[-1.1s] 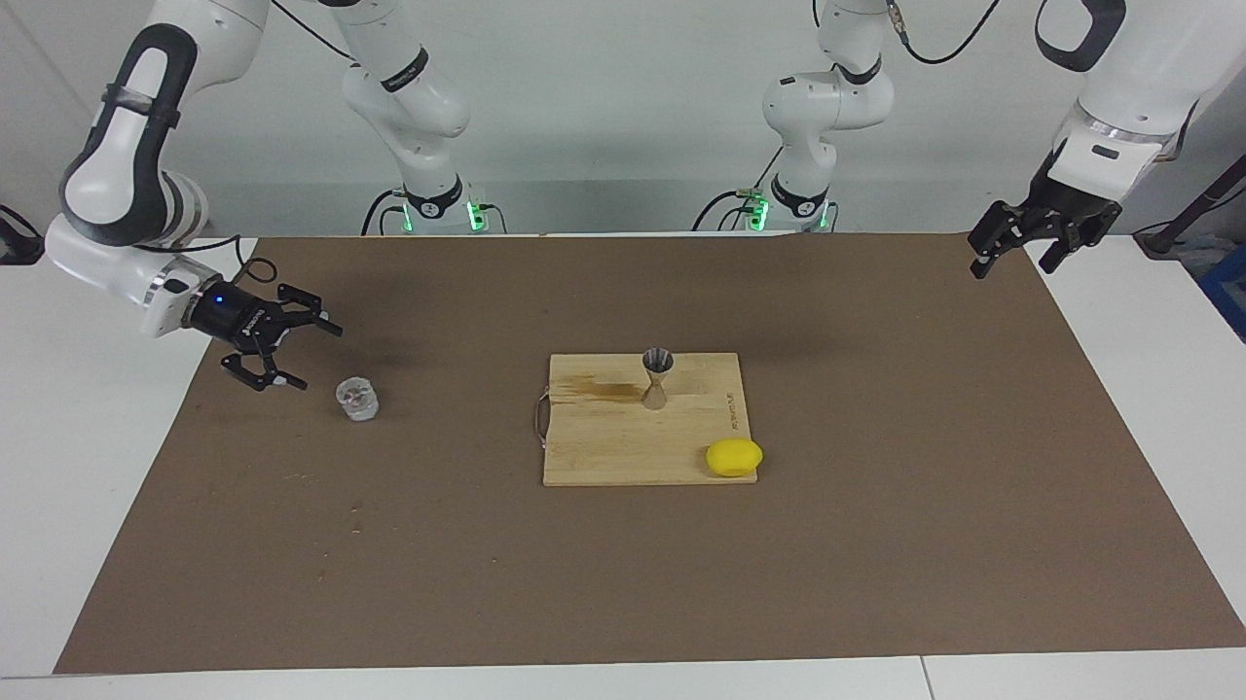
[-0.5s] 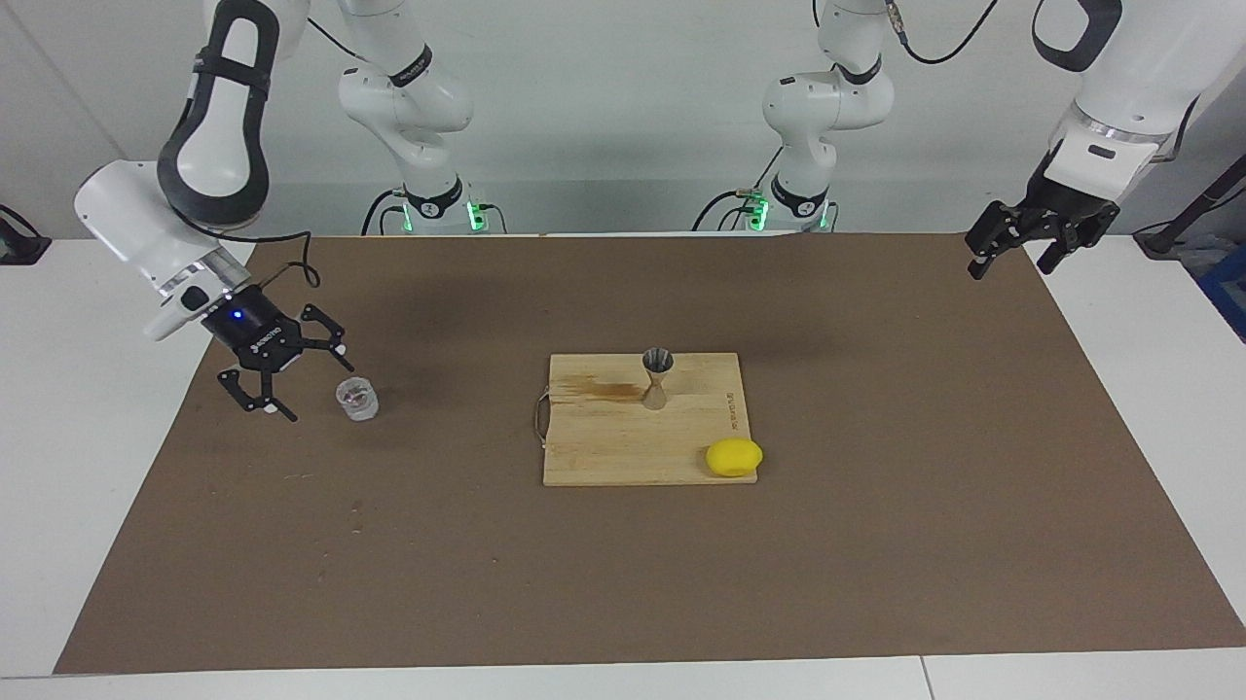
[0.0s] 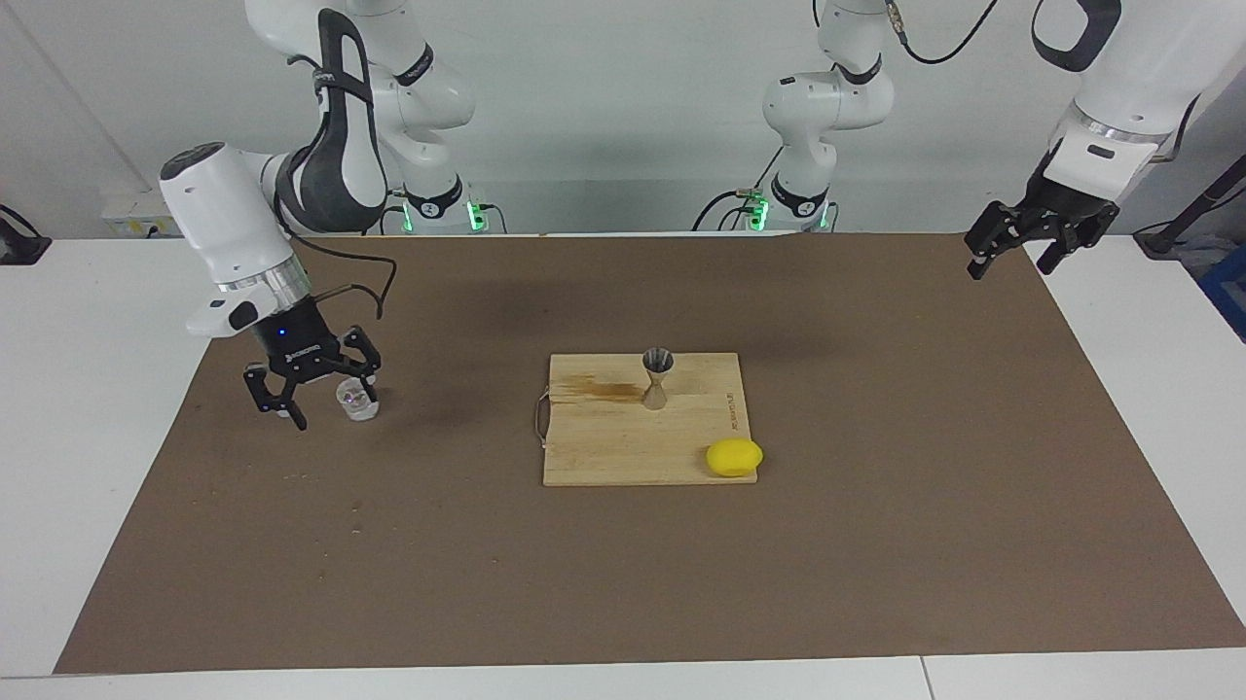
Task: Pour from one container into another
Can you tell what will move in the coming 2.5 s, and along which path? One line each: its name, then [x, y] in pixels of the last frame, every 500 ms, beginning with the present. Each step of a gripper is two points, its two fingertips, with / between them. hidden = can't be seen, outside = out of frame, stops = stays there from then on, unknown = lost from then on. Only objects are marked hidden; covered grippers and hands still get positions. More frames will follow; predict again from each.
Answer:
robot's right gripper: [307, 427]/[371, 401] [273, 348]/[342, 342] [231, 235]/[301, 238] [208, 210]/[279, 217] [221, 215]/[292, 221] [222, 215]/[293, 220]

